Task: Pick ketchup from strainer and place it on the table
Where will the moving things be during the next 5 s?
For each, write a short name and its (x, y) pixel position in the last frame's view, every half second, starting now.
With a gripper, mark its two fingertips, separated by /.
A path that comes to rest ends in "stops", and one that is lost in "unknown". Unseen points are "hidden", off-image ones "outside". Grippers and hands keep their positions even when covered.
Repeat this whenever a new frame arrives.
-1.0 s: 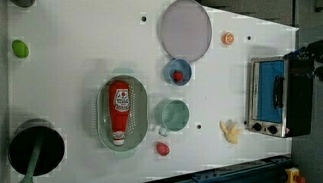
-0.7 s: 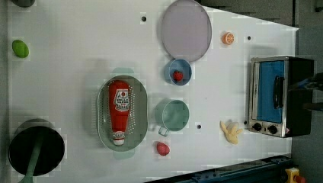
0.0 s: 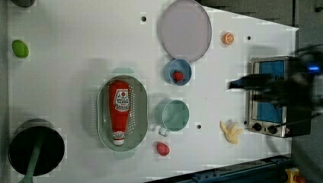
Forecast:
red ketchup bottle: (119, 110) (119, 110) (119, 110) (119, 110) (125, 108) (131, 105) (138, 103) (171, 89) (208, 68) (256, 60) (245, 73)
black robot gripper: (228, 85)/(252, 99) (148, 121)/(167, 124) (126, 118)/(143, 121) (112, 118)/(131, 120) (114, 115)/(134, 118) (119, 112)/(140, 115) (124, 108)/(146, 112) (153, 95)/(177, 100) (191, 72)/(214, 77) (242, 61)/(262, 68) (232, 75)/(250, 81)

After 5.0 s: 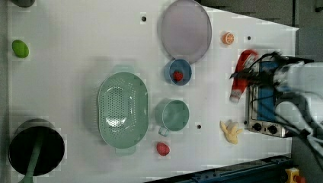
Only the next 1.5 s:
red ketchup bottle: (243, 74) (222, 91) (212, 91) (207, 91)
black robot gripper: (231, 76)/(249, 82) (211, 93)/(229, 97) (219, 84)/(236, 92) (224, 79)/(241, 89)

